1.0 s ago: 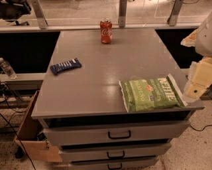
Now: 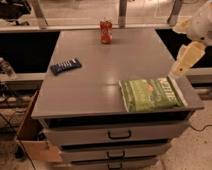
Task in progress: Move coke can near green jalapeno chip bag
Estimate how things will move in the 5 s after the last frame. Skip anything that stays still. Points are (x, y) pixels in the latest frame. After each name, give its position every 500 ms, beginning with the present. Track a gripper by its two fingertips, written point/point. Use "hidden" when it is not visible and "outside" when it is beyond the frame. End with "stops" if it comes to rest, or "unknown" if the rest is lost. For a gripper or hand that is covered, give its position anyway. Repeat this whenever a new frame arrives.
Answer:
red coke can: (106, 31) (106, 31) (106, 31) (106, 31) (106, 31) (106, 31) (106, 31) (106, 31) (106, 31) (109, 29) (112, 27)
robot gripper: (172, 76)/(174, 29) (154, 58)/(164, 20) (134, 46)/(152, 16) (128, 48)/(147, 20) (122, 49)/(143, 23) (113, 47)/(134, 27) (105, 44)/(125, 30) (100, 42)/(119, 29) (94, 39)/(112, 29) (99, 35)/(111, 28) (104, 31)/(109, 28)

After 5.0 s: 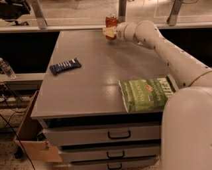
red coke can: (112, 27) (124, 25) (124, 26) (133, 27) (146, 27) (153, 36) (157, 45) (157, 54) (155, 60) (154, 62) (154, 64)
robot gripper: (104, 31)/(109, 28) (116, 30)/(121, 26) (116, 31)/(121, 28) (125, 32)/(129, 28) (136, 32)/(140, 28) (143, 41)/(147, 36) (146, 50)/(150, 46) (146, 59)/(151, 54) (145, 65)/(149, 60) (144, 67)/(151, 60) (144, 72)/(154, 57)

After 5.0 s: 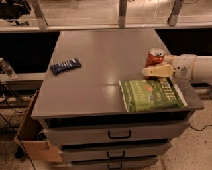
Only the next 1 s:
robot gripper: (144, 72)/(154, 57) (152, 69)/(166, 50) (169, 57)/(192, 39)

